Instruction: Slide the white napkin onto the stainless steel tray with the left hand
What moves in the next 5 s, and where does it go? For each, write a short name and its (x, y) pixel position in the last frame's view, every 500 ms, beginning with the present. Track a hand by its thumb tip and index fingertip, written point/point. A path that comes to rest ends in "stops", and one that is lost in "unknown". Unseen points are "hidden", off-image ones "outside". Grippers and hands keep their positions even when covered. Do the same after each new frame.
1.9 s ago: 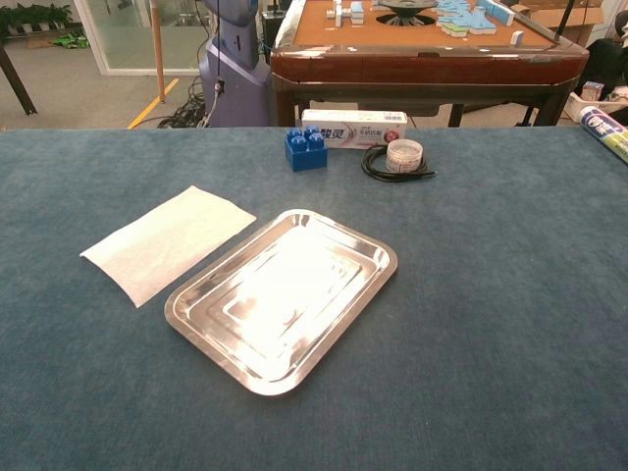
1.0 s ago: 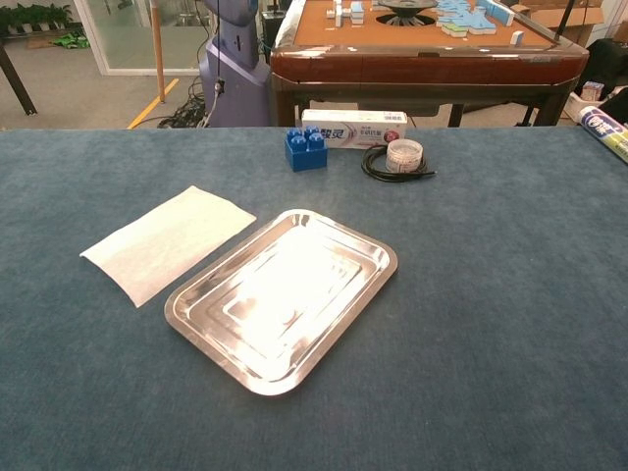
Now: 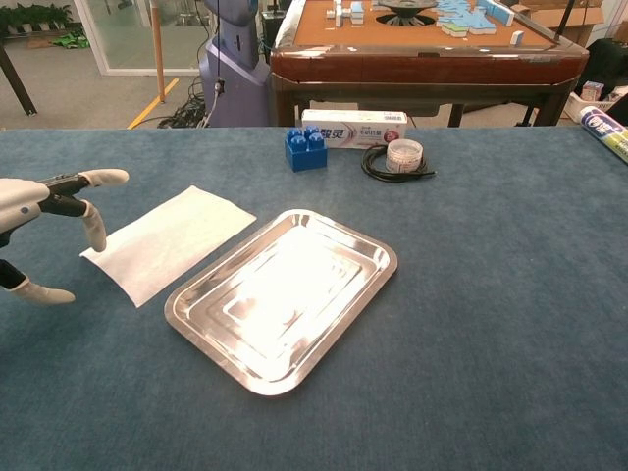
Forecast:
left robot hand: (74, 298)/(100, 249) (69, 287)/(86, 251) (71, 279)/(89, 251) (74, 276)/(95, 248) (79, 282)/(101, 254) (92, 284)/(114, 251) (101, 283)/(122, 248) (109, 283)/(125, 253) (115, 280)/(125, 260) (116, 269)/(125, 262) (115, 256)/(124, 255)

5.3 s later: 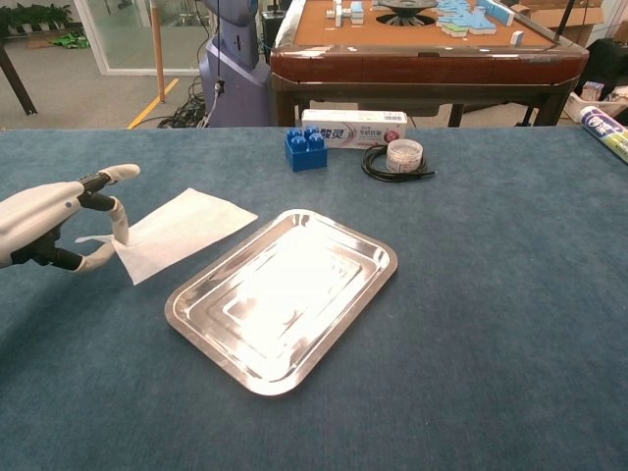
white napkin: (171, 230) (185, 220) (202, 241) (219, 267) (231, 286) (244, 297) (252, 298) (257, 301) stops
left robot hand: (116, 244)/(124, 243) (129, 218)/(137, 217) (138, 229)/(149, 228) (145, 249)/(156, 248) (150, 269)/(162, 268) (164, 299)/(175, 300) (179, 315)/(205, 280) (182, 326)/(218, 272) (175, 319)/(215, 273) (162, 296)/(204, 292) (164, 299)/(214, 314)

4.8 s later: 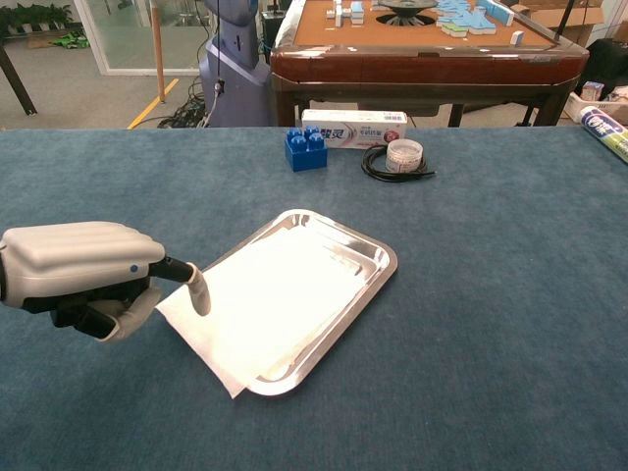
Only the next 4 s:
white napkin: (259, 304) (259, 304) (260, 304) (270, 302) (276, 299) (283, 296) stops
left robot hand: (158, 293)/(204, 314) (171, 307)/(225, 318) (176, 320)/(226, 329) (188, 322)/(237, 331) (196, 320)/(245, 330) (207, 315)/(254, 325) (214, 311)/(260, 319) (192, 274)/(245, 278) (68, 258)/(128, 182)

